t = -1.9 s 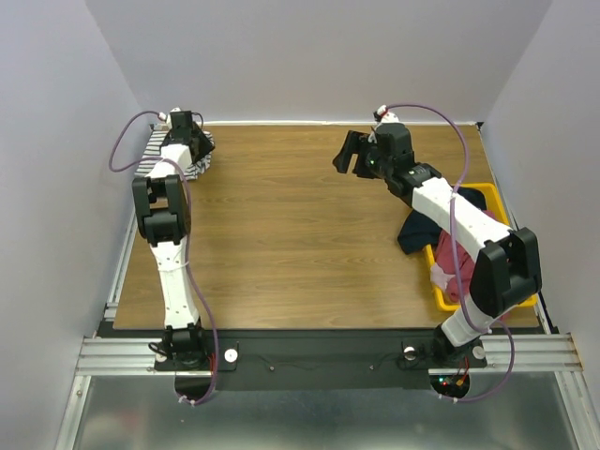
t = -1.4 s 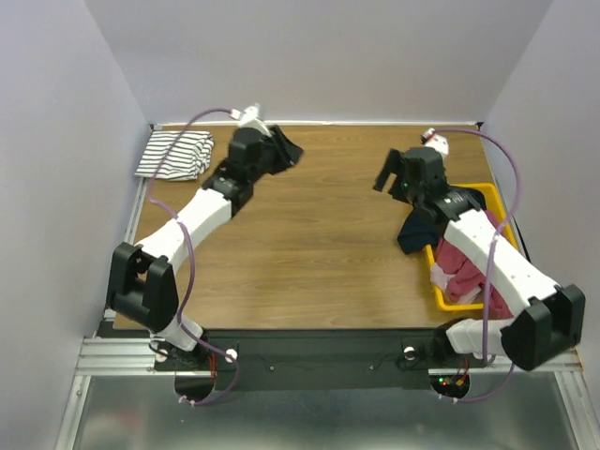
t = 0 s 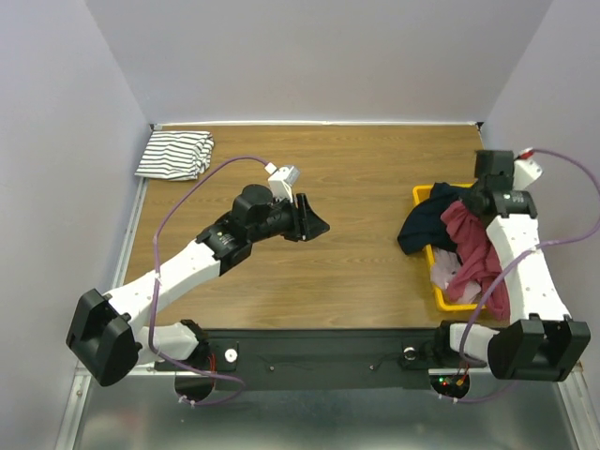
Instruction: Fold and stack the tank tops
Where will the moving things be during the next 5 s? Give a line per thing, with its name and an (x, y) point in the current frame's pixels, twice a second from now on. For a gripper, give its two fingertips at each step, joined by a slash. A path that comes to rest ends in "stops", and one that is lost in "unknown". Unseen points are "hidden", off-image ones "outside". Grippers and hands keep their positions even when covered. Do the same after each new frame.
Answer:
red tank top: (475, 254) (427, 171) (382, 184) (337, 198) (301, 209) (301, 207) (306, 196) (311, 193) (307, 205) stops
robot's left gripper: (318, 224)/(329, 226) (298, 207)/(309, 206) (268, 204)/(278, 199) (264, 238)/(273, 232) (276, 242)/(286, 236) (284, 230)/(284, 230) (275, 166)/(275, 166) (268, 182)/(268, 182) (286, 214)/(291, 212) (276, 223)/(280, 222) (274, 234)/(284, 232)
robot's right gripper: (475, 202)/(475, 202) (407, 103)/(407, 103) (323, 144)/(325, 144) (342, 229)/(361, 232) (352, 225)/(365, 227) (356, 236)/(361, 237) (354, 171)/(354, 171) (358, 170)/(358, 170) (363, 203)/(363, 203) (381, 211)/(381, 211) (381, 208)/(381, 208)

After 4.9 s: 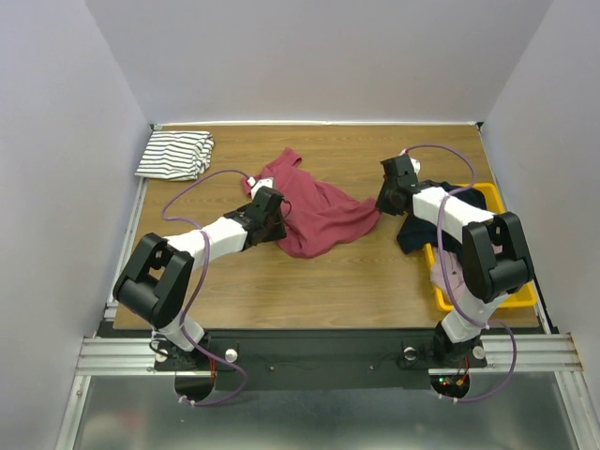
red tank top: (310, 208) (310, 208) (310, 208) (310, 208) (310, 208) (313, 206) (322, 197) (302, 202) (295, 205) stops
robot's left gripper: (274, 233)/(283, 231) (271, 233)/(283, 232) (272, 233)/(283, 234) (272, 235)/(284, 237) (273, 236)/(284, 238) (281, 233)/(282, 233) (291, 183)/(292, 183) (250, 221)/(251, 221) (234, 219)/(235, 219) stops
robot's right gripper: (381, 208)/(381, 208) (380, 208)/(380, 208) (379, 208)/(379, 208) (379, 211)/(379, 211) (378, 211)/(378, 211) (378, 210)/(378, 210) (390, 204)/(390, 204) (366, 201)/(366, 201) (346, 232)/(359, 232) (352, 229)/(356, 230) (342, 229)/(353, 231)

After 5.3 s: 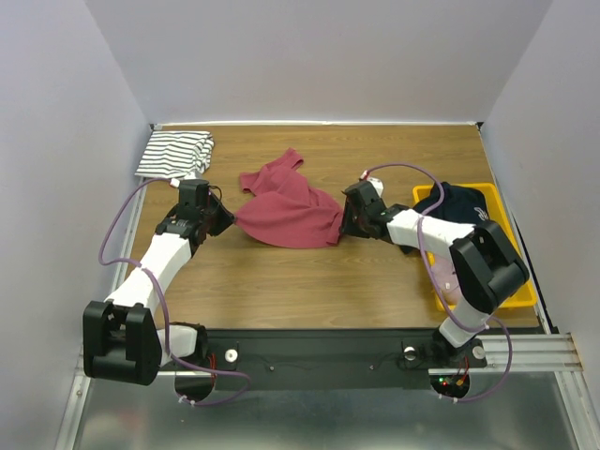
robot's right gripper: (342, 228)/(352, 230) (338, 222)/(349, 224) (330, 211)/(341, 213) (324, 206)/(338, 209) (329, 209)/(339, 210) (320, 224)/(330, 225) (322, 224)/(329, 224) (327, 226)/(333, 227) (319, 222)/(327, 223) stops

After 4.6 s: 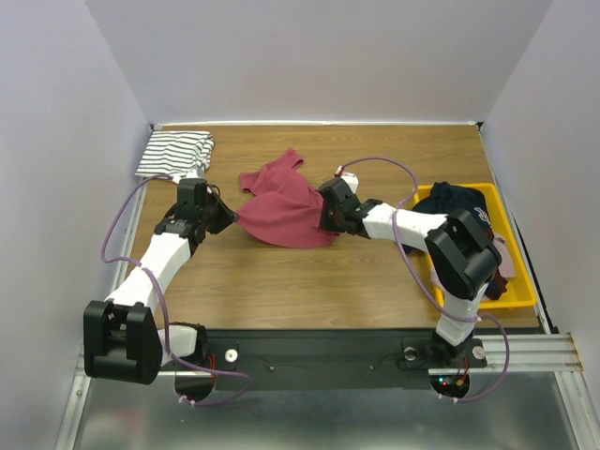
red tank top: (289, 206) (289, 206) (289, 206) (289, 206) (283, 205) (294, 217) (294, 224) (292, 226) (292, 226) (292, 226) (302, 170)
robot's left gripper: (235, 216)/(236, 216) (236, 217)/(236, 216) (235, 219)/(236, 218) (235, 218)/(235, 218) (225, 218)/(226, 217) (221, 227)/(222, 227) (226, 235)/(227, 235) (227, 234)/(228, 233) (228, 234)/(228, 233) (228, 233)/(229, 233) (219, 172)/(220, 172)
robot's right gripper: (321, 223)/(329, 224) (322, 225)/(329, 226) (320, 225)/(327, 226) (326, 224)/(326, 224) (344, 217)/(344, 217) (381, 258)/(381, 258) (375, 256)/(381, 258) (360, 259)/(369, 262) (351, 268)/(361, 270) (352, 269)/(355, 270) (383, 149)/(383, 149)

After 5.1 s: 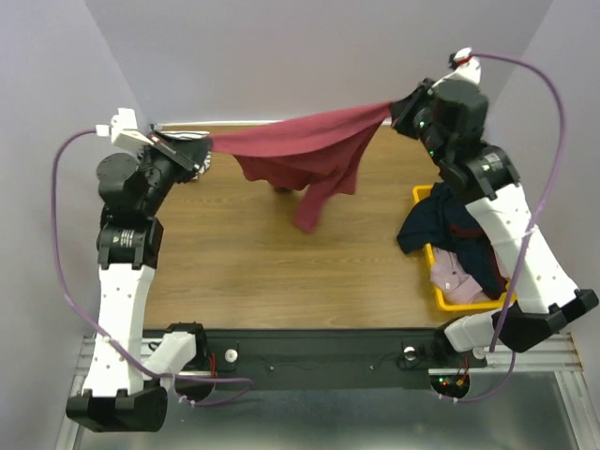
red tank top: (305, 154) (291, 157) (298, 115) (301, 104) (311, 177) (314, 203) (315, 209) stops
robot's left gripper: (208, 139)/(209, 138) (187, 95)/(188, 94) (214, 44)/(215, 43) (221, 52)/(221, 52) (245, 226)/(245, 225) (246, 249)/(246, 248) (235, 244)/(245, 233) (247, 183)/(258, 177) (250, 180)/(263, 175) stops
robot's right gripper: (394, 103)/(394, 103) (416, 59)/(416, 59) (378, 50)/(378, 50) (391, 69)/(391, 69) (387, 237)/(387, 237) (389, 254)/(391, 255) (378, 240)/(393, 246) (282, 238)/(295, 237) (239, 266)/(251, 262) (239, 262)/(251, 259) (255, 265)/(255, 265)

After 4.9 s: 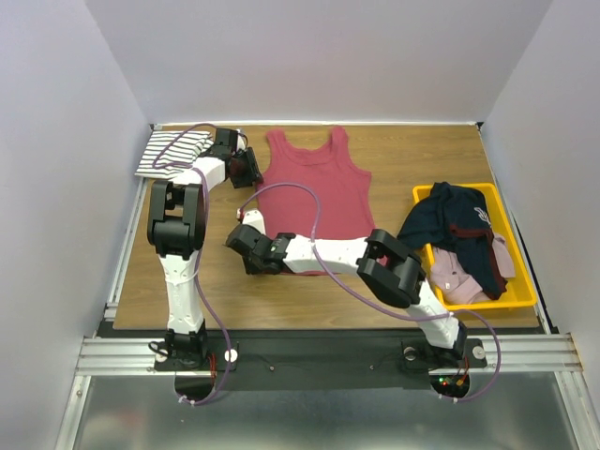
red tank top: (315, 209) (316, 210) (316, 211) (317, 212) (317, 212) (317, 212) (314, 213) (300, 217) (303, 217) (307, 217) (309, 217)
robot's left gripper: (251, 184)/(263, 180) (251, 185)/(263, 180) (251, 188)/(260, 184) (249, 187)/(258, 183) (248, 189)/(255, 185) (249, 192)/(256, 189) (252, 191)/(252, 191) (233, 187)/(233, 187) (247, 179)/(247, 179) (269, 176)/(269, 176) (280, 176)/(280, 176)
robot's right gripper: (251, 264)/(252, 263) (259, 263)/(260, 263) (263, 267)/(263, 267) (263, 268)/(263, 268) (263, 268)/(263, 268) (263, 268)/(263, 268) (261, 271)/(261, 271) (249, 281)/(249, 281) (266, 275)/(266, 275) (281, 275)/(282, 275) (296, 277)/(296, 277)

